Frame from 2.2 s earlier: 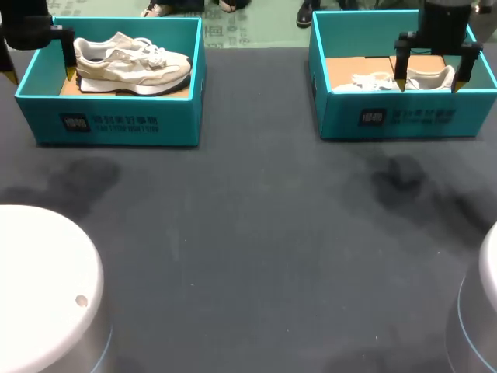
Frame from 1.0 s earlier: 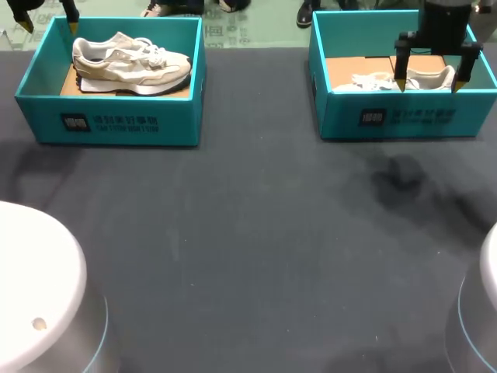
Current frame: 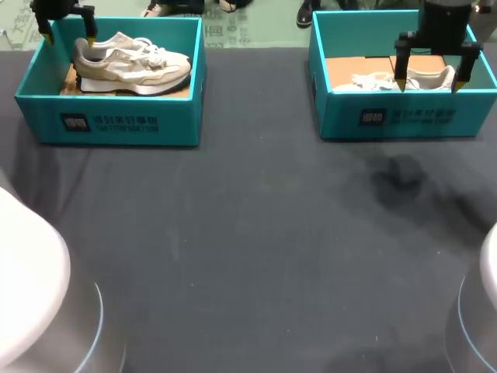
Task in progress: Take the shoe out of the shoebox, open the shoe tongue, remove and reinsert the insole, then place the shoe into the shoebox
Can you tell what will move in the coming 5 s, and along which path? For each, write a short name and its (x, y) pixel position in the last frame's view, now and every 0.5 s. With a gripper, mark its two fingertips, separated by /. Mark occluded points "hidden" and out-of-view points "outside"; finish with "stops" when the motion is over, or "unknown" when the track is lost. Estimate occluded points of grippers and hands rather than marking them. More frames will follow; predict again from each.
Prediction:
beige and white sneaker: (132, 67) (132, 67) (132, 67) (132, 67) (129, 62) (122, 40) (114, 14) (113, 16) (129, 53) (147, 92) (173, 138)
robot's left gripper: (89, 44)/(54, 41) (92, 56)/(60, 53) (91, 65)/(63, 63) (83, 66)/(73, 66) (77, 66)/(70, 65) (72, 44)/(65, 44) (58, 10)/(50, 10) outside (50, 35)/(40, 34) (70, 97)/(60, 96) (75, 115)/(64, 114)

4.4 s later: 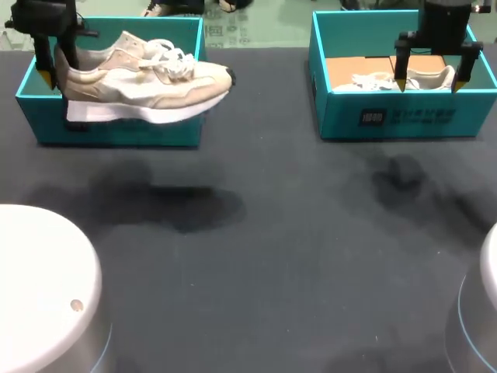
beige and white sneaker: (141, 82) (168, 128) (194, 175) (219, 217) (238, 241) (254, 249) (258, 251) stops
robot's left gripper: (65, 86)/(55, 85) (75, 114)/(64, 113) (106, 156)/(96, 154) (138, 196)/(128, 195) (161, 222)/(152, 220) (179, 231)/(171, 230) (185, 233)/(177, 232) (189, 235)/(181, 233) (213, 229)/(174, 223) (206, 202)/(158, 202) (164, 181)/(113, 193)

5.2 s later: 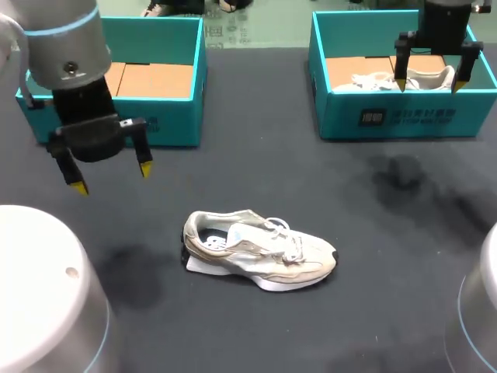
robot's left gripper: (142, 174)/(91, 189) (115, 168)/(66, 191) (100, 179)/(62, 214) (89, 179)/(63, 219) (96, 196)/(74, 235) (94, 204)/(75, 240) (91, 216)/(72, 251) (95, 220)/(81, 256) (111, 218)/(98, 254) (133, 218)/(122, 254) (145, 221)/(134, 257)

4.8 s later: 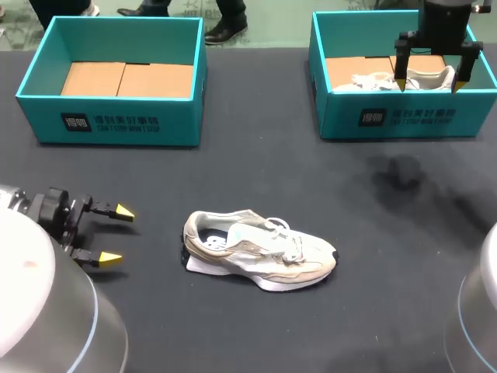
robot's left gripper: (133, 219)/(122, 255) (158, 218)/(148, 253) (176, 219)/(166, 252) (188, 221)/(179, 255) (197, 227)/(188, 260) (201, 227)/(193, 260) (201, 224)/(193, 258) (211, 225)/(200, 258) (219, 228)/(208, 261) (222, 230)/(212, 262) (216, 227)/(210, 259)

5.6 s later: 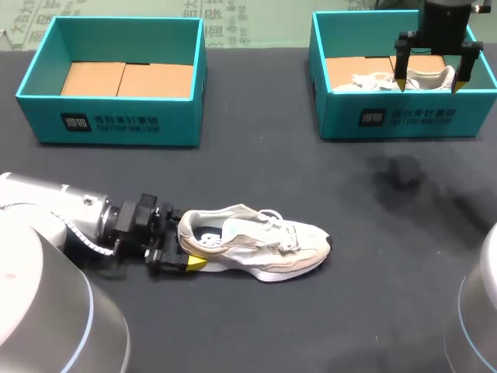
robot's right gripper: (404, 89)/(451, 90) (397, 92)/(444, 95) (337, 119)/(385, 124) (293, 143)/(342, 148) (279, 153)/(328, 157) (252, 177)/(301, 178) (222, 199)/(270, 194) (204, 213)/(251, 205) (204, 227)/(246, 215) (213, 232)/(242, 222) (214, 236)/(240, 226)

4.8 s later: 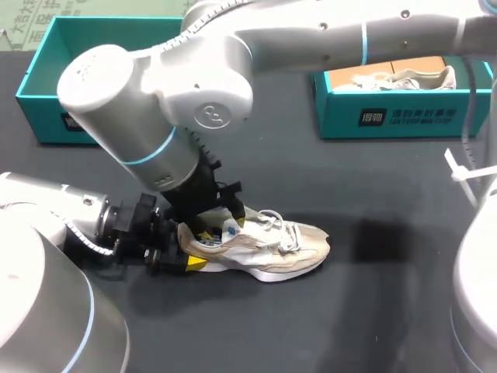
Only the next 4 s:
robot's right gripper: (213, 234)/(240, 224) (218, 238)/(242, 228) (223, 241)/(245, 231) (236, 233)/(254, 225) (238, 232)/(256, 225) (248, 233)/(260, 228) (251, 232)/(254, 231) (282, 224)/(285, 224) (296, 222)/(299, 222)

